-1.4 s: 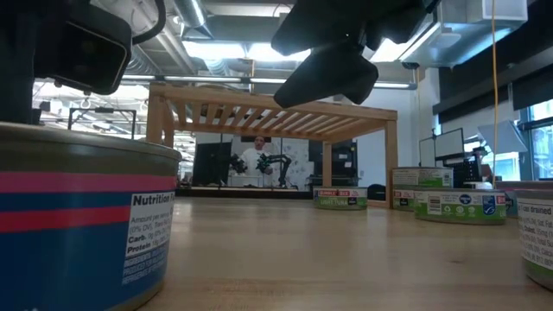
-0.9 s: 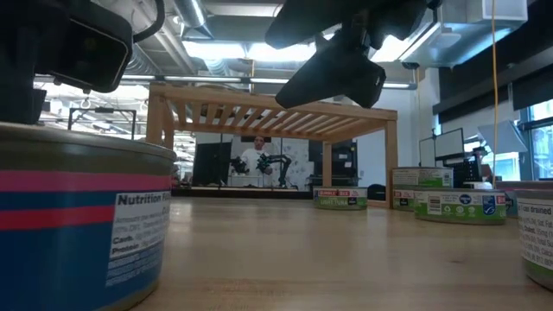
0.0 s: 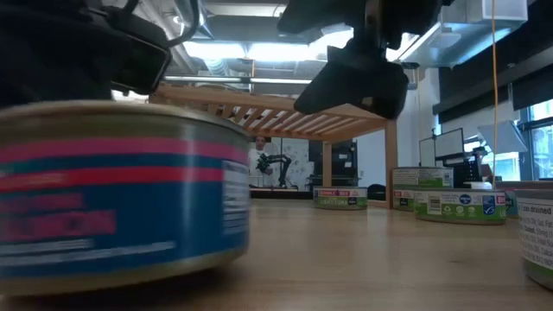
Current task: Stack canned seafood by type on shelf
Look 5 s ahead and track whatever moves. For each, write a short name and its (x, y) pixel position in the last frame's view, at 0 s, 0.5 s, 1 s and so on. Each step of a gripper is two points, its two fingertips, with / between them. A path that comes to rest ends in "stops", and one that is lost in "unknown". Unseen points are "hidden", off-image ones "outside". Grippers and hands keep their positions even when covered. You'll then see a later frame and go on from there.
blue and pink salmon can: (118, 198) (159, 192) (201, 186) (243, 181) (250, 177) (258, 173) stops
green tuna can: (543, 238) (543, 238) (543, 238) (543, 238) (543, 238) (543, 238) (543, 238) (540, 239) (535, 239) (531, 240) (529, 240)
robot's left gripper: (112, 179)/(112, 179) (143, 182)/(143, 182) (174, 185)/(174, 185) (205, 187)/(205, 187) (219, 189)/(219, 189) (219, 188)/(220, 188) (219, 188)/(219, 188) (220, 187)/(220, 187) (220, 187)/(220, 187) (216, 186)/(216, 186) (215, 182)/(215, 182)
robot's right gripper: (281, 38)/(298, 112) (298, 34)/(274, 88) (325, 58)/(283, 53) (346, 164)/(302, 125) (336, 169)/(299, 127) (334, 168)/(297, 125) (336, 170)/(296, 126) (340, 175)/(293, 126) (343, 186)/(285, 123) (305, 192)/(263, 120) (316, 209)/(257, 130)

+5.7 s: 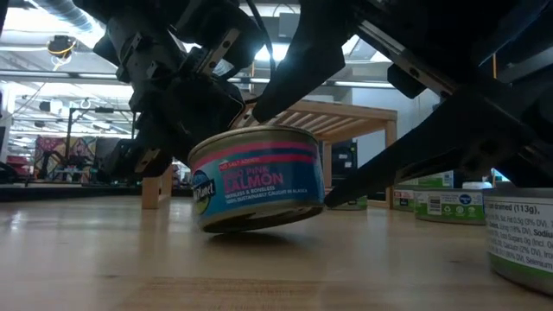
blue and pink salmon can: (257, 179) (255, 177) (254, 174) (253, 172) (250, 166) (246, 162) (220, 119) (201, 61) (203, 34) (215, 51) (221, 66)
green tuna can: (529, 240) (523, 239) (517, 238) (512, 238) (512, 238) (510, 238) (506, 239) stops
robot's left gripper: (217, 182)/(217, 182) (211, 186)/(211, 186) (210, 187)/(210, 187) (213, 186)/(213, 186) (214, 186)/(214, 186) (188, 186)/(197, 160) (181, 118)/(184, 102) (193, 6)/outside outside outside (204, 42)/(204, 42)
robot's right gripper: (325, 219)/(259, 137) (325, 224)/(257, 143) (311, 219)/(251, 143) (297, 213)/(247, 144) (286, 199)/(255, 155) (284, 195)/(252, 151) (244, 136)/(224, 96) (211, 76)/(207, 45) (208, 40)/(207, 16) (218, 62)/(218, 44) (220, 73)/(220, 56)

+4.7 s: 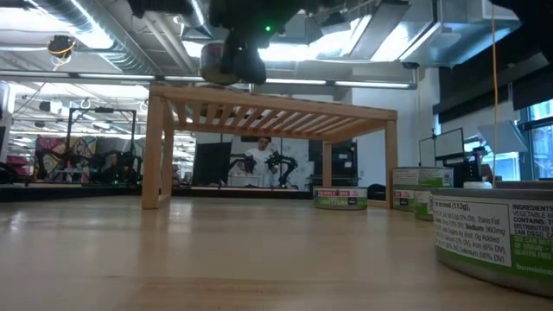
blue and pink salmon can: (220, 64) (222, 67) (223, 71) (222, 70) (221, 70) (220, 70) (219, 71) (217, 74) stops
robot's left gripper: (194, 13)/(195, 13) (206, 54)/(206, 54) (208, 63)/(208, 63) (206, 53)/(206, 53) (205, 50)/(205, 50) (206, 49)/(206, 49) (212, 60)/(213, 60) (221, 56)/(221, 56) (218, 58)/(218, 58) (209, 30)/(209, 29) (202, 3)/(202, 3)
robot's right gripper: (223, 69)/(223, 53) (220, 75)/(219, 59) (216, 78)/(214, 61) (213, 77)/(212, 60) (212, 77)/(210, 60) (213, 79)/(211, 59) (213, 81)/(211, 57) (208, 78)/(206, 55) (207, 78)/(206, 55) (218, 62)/(218, 37) (266, 41)/(260, 20)

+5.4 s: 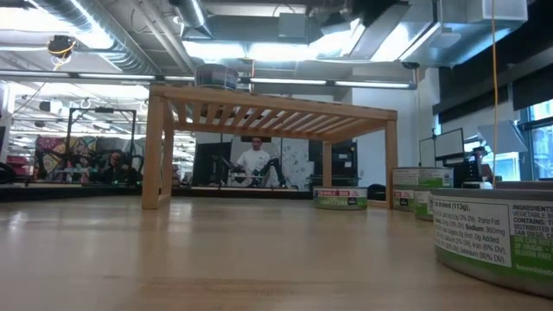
robot's left gripper: outside outside outside (401, 25)/(398, 20) (431, 126)/(423, 140) (459, 140)/(446, 171) (463, 152)/(445, 187) (467, 148)/(449, 183) (462, 187)/(441, 227) (441, 212)/(418, 251) (423, 226)/(399, 266)
robot's right gripper: (364, 26)/(354, 17) outside outside/(463, 44) outside outside outside (541, 98)/outside (537, 127)/outside (547, 136)/outside outside outside

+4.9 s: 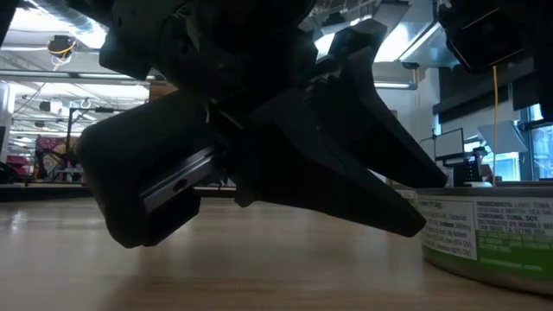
green tuna can: (497, 238) (494, 236) (490, 223) (458, 208) (421, 193) (383, 178) (378, 176) (378, 176) (379, 176) (388, 174) (360, 133)
robot's left gripper: (424, 226)/(400, 266) (421, 231)/(397, 271) (408, 246)/(393, 270) (391, 270)/(377, 290) (391, 266)/(378, 285) (394, 263)/(382, 281) (395, 262)/(383, 280) (395, 261)/(384, 280) (396, 261)/(384, 279) (401, 257)/(389, 275) (384, 160)/(372, 174)
robot's right gripper: outside outside outside (539, 172)/outside (542, 172)/outside (511, 94)/(484, 145) (448, 107)/(397, 103) (417, 104)/(362, 112) (411, 110)/(355, 118) (401, 152)/(356, 151) (396, 126)/(374, 133)

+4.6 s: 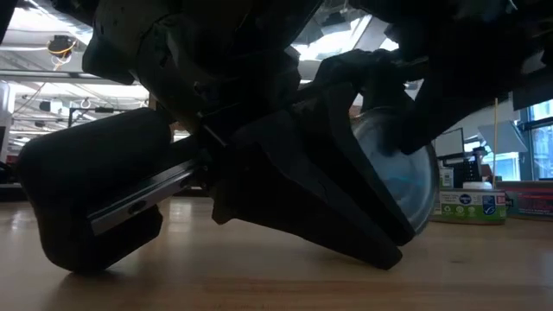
green tuna can: (389, 174) (355, 127) (321, 81) (288, 35) (306, 73) (321, 104) hidden hidden hidden hidden hidden
robot's left gripper: (404, 254)/(392, 272) (367, 146)/(355, 157) outside/(270, 3) outside (262, 8)/(263, 9) (262, 10)/(263, 11) (262, 11)/(262, 12) (259, 13)/(260, 14) (252, 15)/(252, 16) (228, 5)/(226, 4) outside
robot's right gripper: (397, 152)/(359, 152) (393, 113)/(372, 122) (327, 14)/(324, 30) (292, 25)/(299, 37) (300, 63)/(307, 75) (301, 96)/(309, 107) (301, 97)/(311, 110) (304, 105)/(322, 122) (311, 95)/(328, 108) (334, 86)/(353, 94) (341, 51)/(354, 63)

